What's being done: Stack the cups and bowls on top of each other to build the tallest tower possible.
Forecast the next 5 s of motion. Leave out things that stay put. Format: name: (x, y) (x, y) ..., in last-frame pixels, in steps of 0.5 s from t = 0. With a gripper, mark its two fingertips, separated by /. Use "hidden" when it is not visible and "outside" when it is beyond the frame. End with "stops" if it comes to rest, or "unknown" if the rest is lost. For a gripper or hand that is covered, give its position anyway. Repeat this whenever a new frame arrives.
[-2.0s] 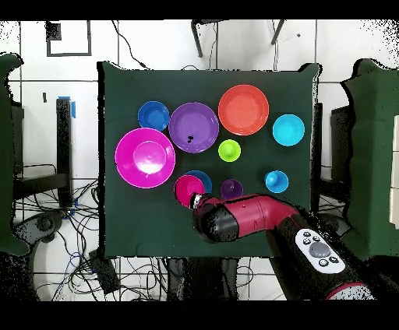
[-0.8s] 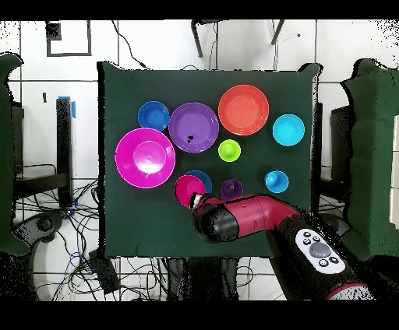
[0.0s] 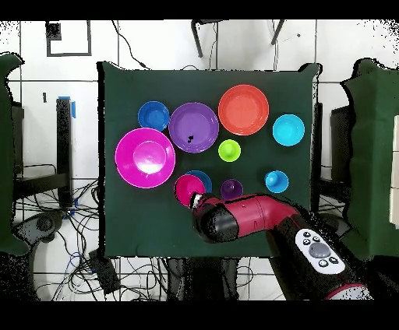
gripper: (204, 195)/(204, 195) (204, 196)/(204, 196) (203, 195)/(203, 195) (203, 195)/(203, 195) (204, 195)/(204, 195) (198, 193)/(209, 197) (198, 194)/(209, 197) (199, 193)/(210, 196) (201, 184)/(213, 188) (188, 169)/(202, 172) (173, 153)/(187, 156)

